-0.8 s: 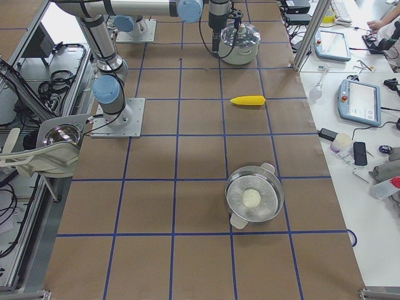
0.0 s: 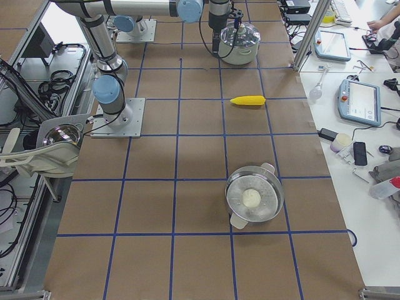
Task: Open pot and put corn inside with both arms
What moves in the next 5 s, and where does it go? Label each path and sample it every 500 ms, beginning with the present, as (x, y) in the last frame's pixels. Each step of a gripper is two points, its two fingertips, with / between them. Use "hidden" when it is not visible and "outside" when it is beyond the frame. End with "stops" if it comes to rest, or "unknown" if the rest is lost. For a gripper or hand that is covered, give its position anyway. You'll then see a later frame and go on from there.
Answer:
right gripper: (215, 53)/(215, 48) (215, 53)/(215, 48) (215, 52)/(215, 47) (216, 52)/(216, 47) (216, 52)/(216, 47) (217, 53)/(217, 48) (220, 55)/(220, 50) (226, 60)/(226, 54) (231, 64)/(231, 58) (239, 77)/(239, 71) (249, 94)/(249, 87)
left gripper: outside outside outside outside outside outside outside outside (248, 24)/(247, 19) (245, 26)/(245, 22) (241, 29)/(241, 26)

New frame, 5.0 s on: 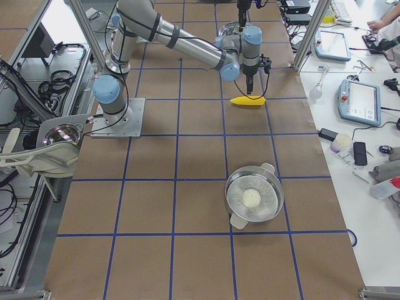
yellow corn cob: (248, 101) (248, 101) (248, 101) (254, 86) (259, 68) (254, 57) (249, 45) (244, 34) (241, 39) (239, 42) (239, 42)
glass pot lid: (240, 33) (236, 19) (232, 5) hidden hidden hidden hidden (216, 21) stops
right gripper: (249, 94)/(249, 88) (250, 100)/(249, 93) (250, 105)/(249, 99) (255, 92)/(255, 86) (261, 73)/(260, 68) (256, 60)/(256, 55) (252, 48)/(251, 43) (248, 36)/(247, 31) (248, 33)/(248, 28) (245, 36)/(244, 30) (233, 47)/(233, 41)
left gripper: (241, 29)/(241, 26) outside outside outside outside outside outside (217, 16)/(217, 13) outside outside outside

